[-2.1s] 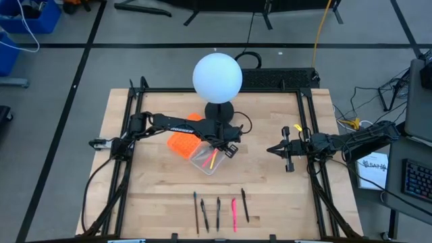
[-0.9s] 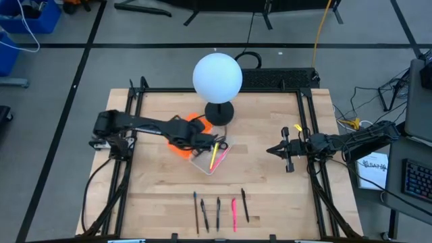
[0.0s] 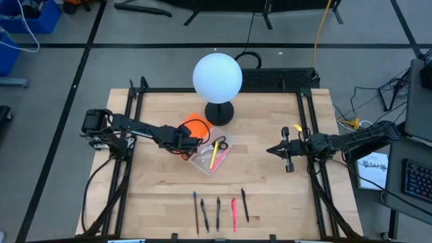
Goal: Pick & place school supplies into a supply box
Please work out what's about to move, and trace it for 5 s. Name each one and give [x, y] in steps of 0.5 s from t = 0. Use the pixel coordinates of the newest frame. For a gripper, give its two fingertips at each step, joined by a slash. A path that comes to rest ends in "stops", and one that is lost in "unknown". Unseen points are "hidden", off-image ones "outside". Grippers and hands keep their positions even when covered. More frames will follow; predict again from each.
clear supply box with orange lid: [200, 144] [200, 144] [200, 147] [200, 151] [198, 155] [198, 157] [198, 157] [197, 159] stops
black-handled scissors: [213, 147] [213, 147] [213, 149] [213, 151] [211, 155] [211, 156] stops
yellow pen: [214, 156] [214, 156] [214, 158] [215, 160] [214, 163] [213, 166] stops
robot's left gripper: [179, 142]/[179, 142] [179, 148]/[179, 148] [179, 154]/[179, 154] [182, 163]/[182, 163] [186, 170]/[186, 171] [189, 166]/[189, 166] [174, 165]/[174, 165] [173, 174]/[173, 174] [178, 179]/[178, 179] [177, 171]/[177, 171] [192, 154]/[192, 154]

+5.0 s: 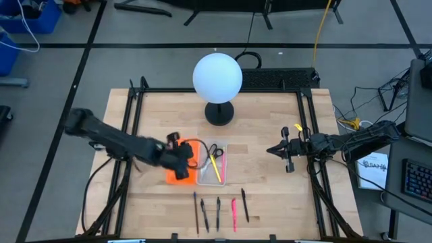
black pen: [245, 205] [245, 205] [245, 205] [245, 205] hidden hidden hidden hidden [245, 205] [243, 199] [226, 169]
robot's left gripper: [192, 154]/[192, 154] [174, 142]/[174, 142] [176, 151]/[176, 151] [177, 148]/[177, 148] [177, 139]/[177, 140] [176, 139]/[176, 140] [176, 136]/[176, 137] stops
robot's right gripper: [266, 150]/[266, 150] [264, 152]/[264, 152] [264, 148]/[264, 148] [249, 154]/[249, 154] [237, 197]/[237, 197] [240, 207]/[241, 206] [240, 201]/[248, 199] [244, 210]/[251, 208] [252, 209]/[256, 207] [250, 207]/[250, 206] [225, 166]/[226, 166]

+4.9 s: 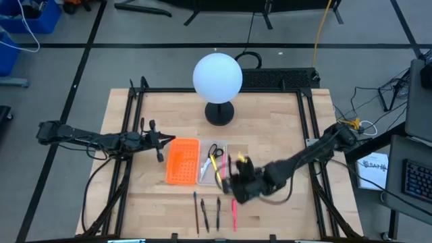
black pen: [232, 173] [206, 155] [208, 156] stops
robot's left gripper: [176, 136]/[176, 137] [172, 126]/[172, 127] [171, 126]/[172, 127] [171, 126]/[172, 127] [171, 126]/[172, 127] [171, 126]/[172, 127] [173, 128]/[173, 129] [175, 134]/[175, 135] [174, 136]/[175, 137] [174, 137]/[174, 138] [168, 122]/[168, 122]
robot's right gripper: [230, 175]/[230, 175] [205, 159]/[205, 159] [205, 161]/[206, 161] [209, 162]/[210, 162] [210, 161]/[210, 161] [203, 159]/[208, 159] [209, 151]/[211, 147] [240, 146]/[240, 146] [257, 141]/[257, 141] [263, 150]/[263, 150] [265, 150]/[265, 150]

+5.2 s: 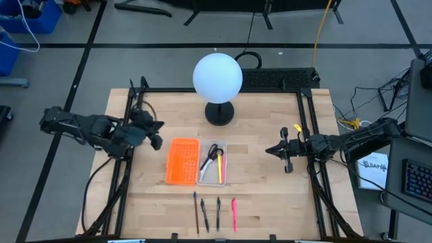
brown pencil with blue cap: [196, 213] [196, 213] [196, 213] [196, 213] [196, 213] [196, 213] [196, 213] [196, 213] [193, 212] [191, 215] [197, 204]
robot's left gripper: [166, 123]/[166, 123] [169, 151]/[169, 151] [183, 179]/[183, 179] [195, 199]/[196, 199] [199, 197]/[201, 198] [196, 196]/[202, 198] [192, 193]/[198, 196] [193, 194]/[199, 196] [193, 195]/[199, 197] [195, 196]/[196, 197] [203, 185]/[204, 186]

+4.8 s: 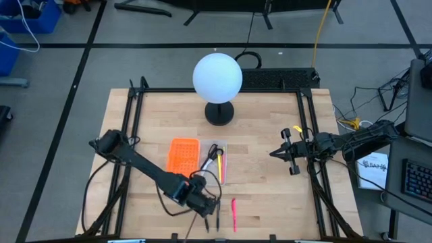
brown pencil with blue cap: [194, 219] [201, 181] [205, 161] [206, 158] [206, 158] [205, 158] [204, 159] [200, 161] stops
robot's left gripper: [202, 202]/[203, 202] [207, 160]/[208, 160] [209, 144]/[210, 144] [209, 144]/[209, 144] [211, 143]/[212, 144] [208, 143]/[209, 144] [207, 144]/[210, 145] [209, 136]/[215, 140] [201, 133]/[201, 133] [188, 138]/[188, 138] [179, 137]/[179, 137]

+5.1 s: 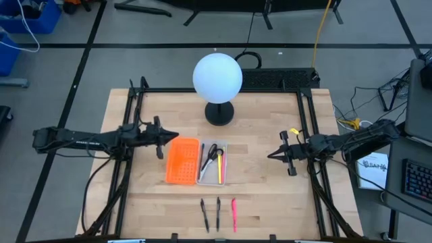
pink highlighter pen: [234, 215] [234, 215] [234, 215] hidden hidden hidden [235, 215] [239, 218] [238, 217] [238, 211] [237, 204]
robot's left gripper: [179, 134]/[179, 134] [179, 135]/[179, 136] [179, 135]/[179, 136] [179, 135]/[179, 136] [179, 135]/[179, 136] [179, 138]/[180, 139] [179, 138]/[180, 139] [179, 139]/[179, 141] stops
robot's right gripper: [267, 156]/[267, 156] [252, 166]/[252, 166] [230, 199]/[230, 199] [237, 210]/[237, 210] [229, 216]/[235, 213] [231, 218]/[237, 216] [246, 216]/[252, 214] [252, 216]/[257, 211] [248, 209]/[251, 204] [249, 210]/[250, 207] [243, 207]/[243, 206]

